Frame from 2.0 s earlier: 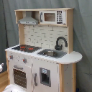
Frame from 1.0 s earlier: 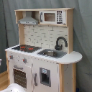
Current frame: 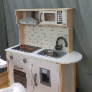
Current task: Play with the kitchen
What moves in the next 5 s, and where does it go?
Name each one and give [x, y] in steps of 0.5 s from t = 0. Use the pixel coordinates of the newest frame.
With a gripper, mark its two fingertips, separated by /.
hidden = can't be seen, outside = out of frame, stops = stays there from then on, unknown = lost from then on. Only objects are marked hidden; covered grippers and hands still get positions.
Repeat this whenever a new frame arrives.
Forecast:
white robot gripper: [1, 57]/[8, 61] [5, 58]/[11, 61] [5, 58]/[11, 60] [7, 57]/[13, 58] [8, 56]/[14, 57] [9, 57]/[13, 58] [9, 57]/[13, 58] [10, 56]/[13, 58] [10, 56]/[12, 58] [10, 56]/[12, 58] [10, 56]/[12, 59]

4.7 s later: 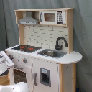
white robot gripper: [10, 56]/[12, 58] [10, 55]/[12, 59] [10, 55]/[12, 59] [11, 55]/[12, 59] [11, 55]/[12, 59] [11, 54]/[12, 60] [8, 53]/[10, 61] [4, 51]/[7, 61] [2, 50]/[6, 60] [1, 49]/[6, 59] [1, 47]/[6, 57]

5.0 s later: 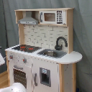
white robot gripper: [1, 47]/[6, 57] [1, 48]/[6, 57] [1, 49]/[7, 57] [1, 51]/[7, 58] [1, 52]/[7, 58] [3, 55]/[9, 60] [6, 55]/[12, 59] [8, 51]/[14, 55] [9, 52]/[16, 55] [12, 56]/[19, 59] [16, 59]/[22, 61]

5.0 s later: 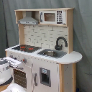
white robot gripper: [16, 59]/[22, 61] [18, 59]/[25, 61] [19, 58]/[25, 60] [20, 58]/[26, 59] [21, 58]/[26, 60] [22, 59]/[27, 60] [23, 60]/[27, 61] [23, 59]/[27, 61] [23, 59]/[26, 61] [23, 59]/[26, 62] [23, 58]/[26, 62]

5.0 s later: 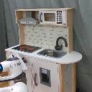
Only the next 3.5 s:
white robot gripper: [23, 58]/[26, 62] [24, 58]/[26, 62] [24, 58]/[25, 62] [24, 58]/[25, 63] [24, 58]/[25, 63] [24, 57]/[25, 64] [22, 56]/[24, 65] [19, 56]/[22, 65]

